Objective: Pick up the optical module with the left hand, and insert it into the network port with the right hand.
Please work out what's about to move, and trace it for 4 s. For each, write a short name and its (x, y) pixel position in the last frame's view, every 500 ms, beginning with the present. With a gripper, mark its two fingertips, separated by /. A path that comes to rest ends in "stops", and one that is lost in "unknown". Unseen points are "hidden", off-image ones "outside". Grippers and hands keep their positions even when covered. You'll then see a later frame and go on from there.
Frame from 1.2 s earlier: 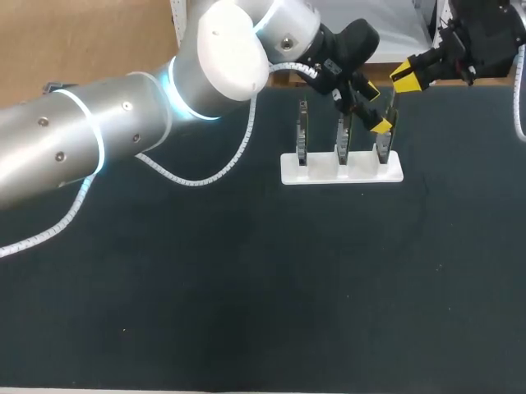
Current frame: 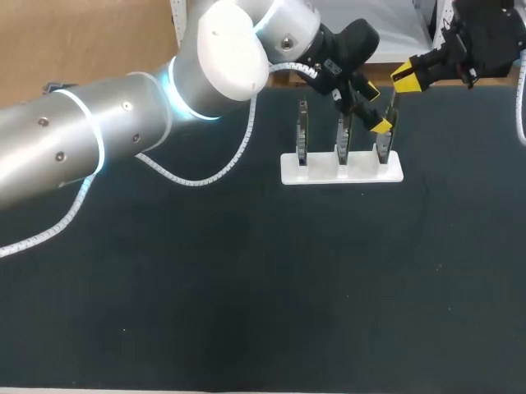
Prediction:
robot's right gripper: (395, 87)/(394, 82) (396, 86)/(394, 81) (397, 83)/(395, 78) (395, 85)/(394, 80) (394, 88)/(393, 83) (394, 91)/(393, 87) (396, 89)/(389, 67) (401, 85)/(395, 68) (396, 86)/(396, 86)

